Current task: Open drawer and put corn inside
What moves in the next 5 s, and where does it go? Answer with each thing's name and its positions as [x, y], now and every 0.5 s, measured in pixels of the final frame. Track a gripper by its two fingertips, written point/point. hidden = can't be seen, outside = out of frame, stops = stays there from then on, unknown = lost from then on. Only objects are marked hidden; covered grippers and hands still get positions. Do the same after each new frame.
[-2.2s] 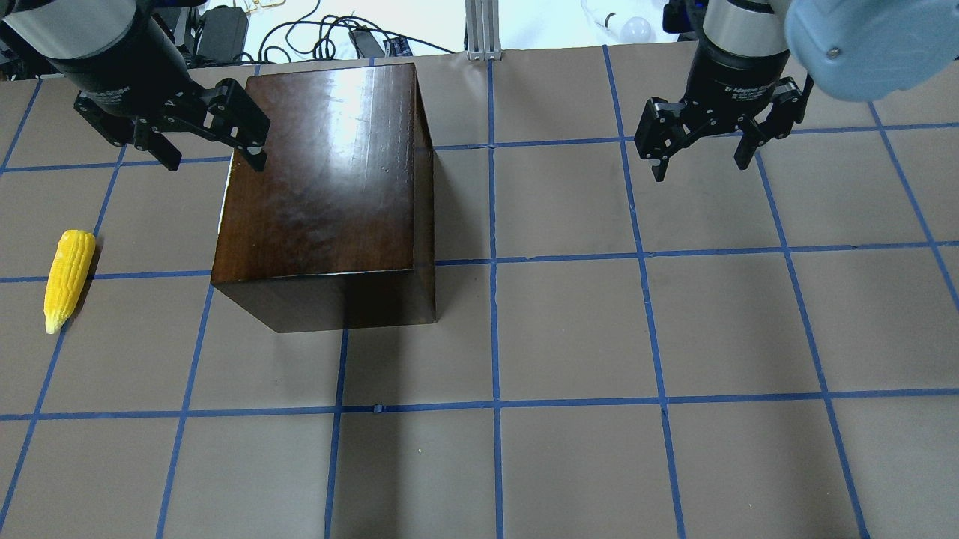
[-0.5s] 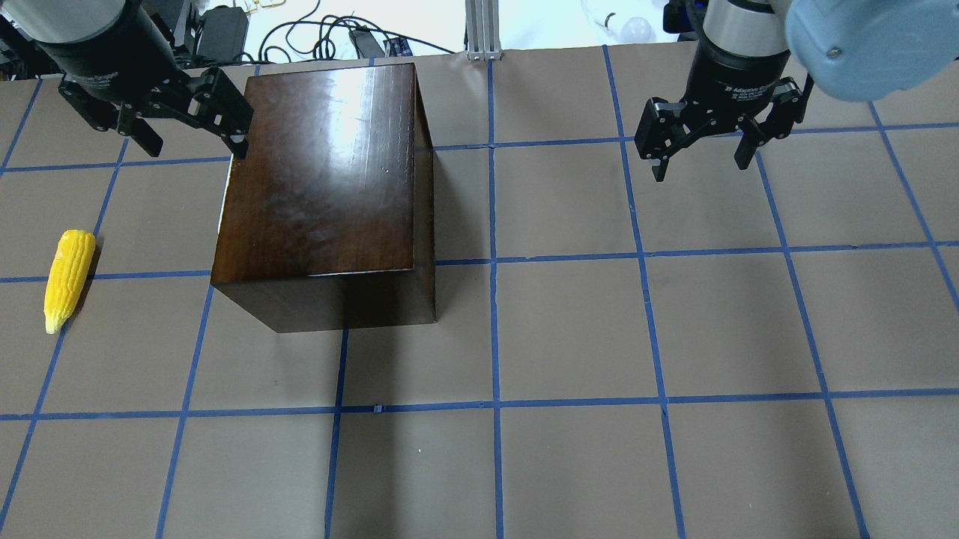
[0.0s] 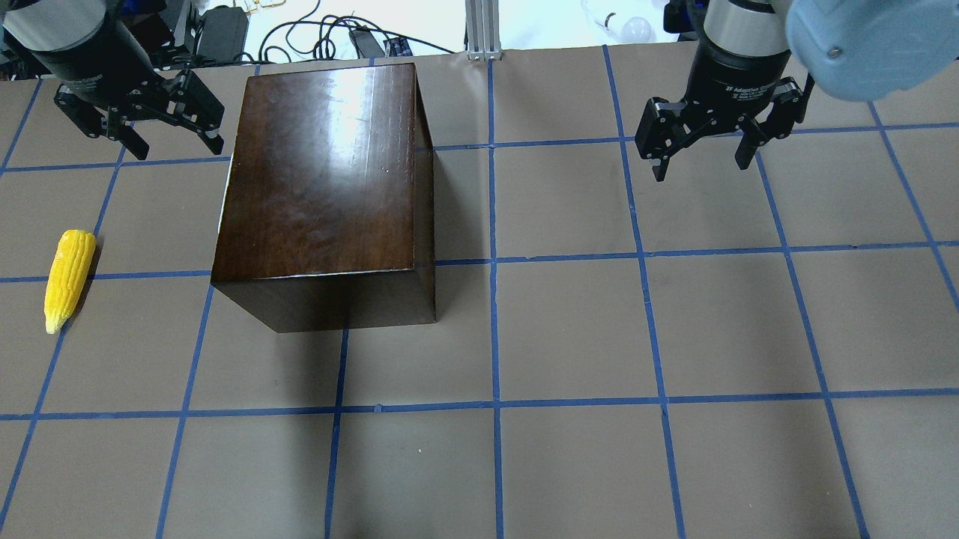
wooden drawer with pale interior: hidden hidden hidden hidden hidden hidden hidden hidden [244, 199] [235, 200] [223, 201]
robot's left gripper: [149, 155]/[217, 149] [148, 173]/[204, 161] [167, 182]/[217, 171] [183, 192]/[229, 182] [189, 197]/[234, 187] [192, 200]/[236, 191] [196, 205]/[240, 195] [197, 206]/[241, 197] [175, 211]/[218, 200] [162, 214]/[204, 202] [144, 217]/[187, 203]

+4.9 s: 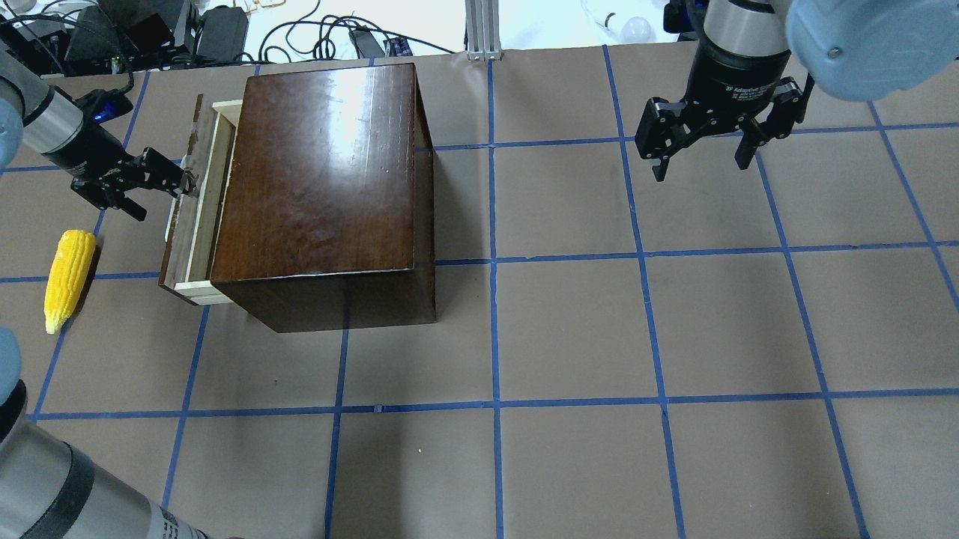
yellow corn cob: [67, 279] [67, 279] [67, 279] [67, 279] [67, 279] [67, 279] [67, 279] [63, 277] [57, 274] [31, 251] [57, 209]
robot's left gripper: [147, 217]/[190, 203] [133, 219]/[176, 204] [119, 211]/[163, 196] [58, 219]/[108, 207] [37, 227]/[87, 218] [39, 247]/[86, 241] [54, 262]/[97, 256] [65, 265]/[94, 262] [60, 262]/[80, 260] [33, 233]/[55, 232] [60, 186]/[76, 187]

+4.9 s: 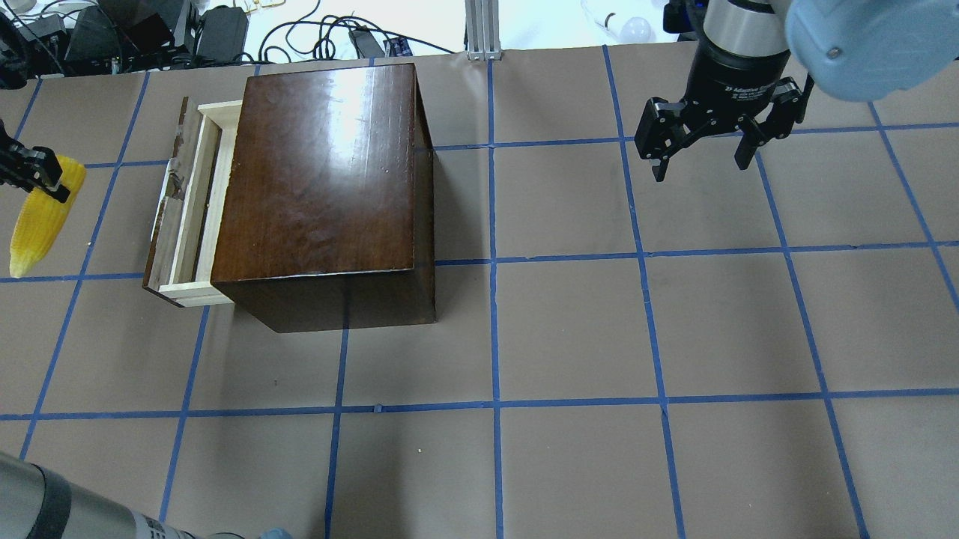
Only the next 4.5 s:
yellow corn cob: [45, 214] [123, 179] [175, 183] [186, 186] [186, 186] hidden hidden hidden hidden hidden
robot's left gripper: [53, 194]/[69, 195] [126, 158]/[143, 158] [179, 163]/[195, 163] [186, 167]/[203, 166] [169, 164]/[211, 161] [143, 149]/[204, 147] [150, 143]/[222, 141] [175, 163]/[255, 163] [177, 174]/[258, 175] [181, 172]/[262, 172]

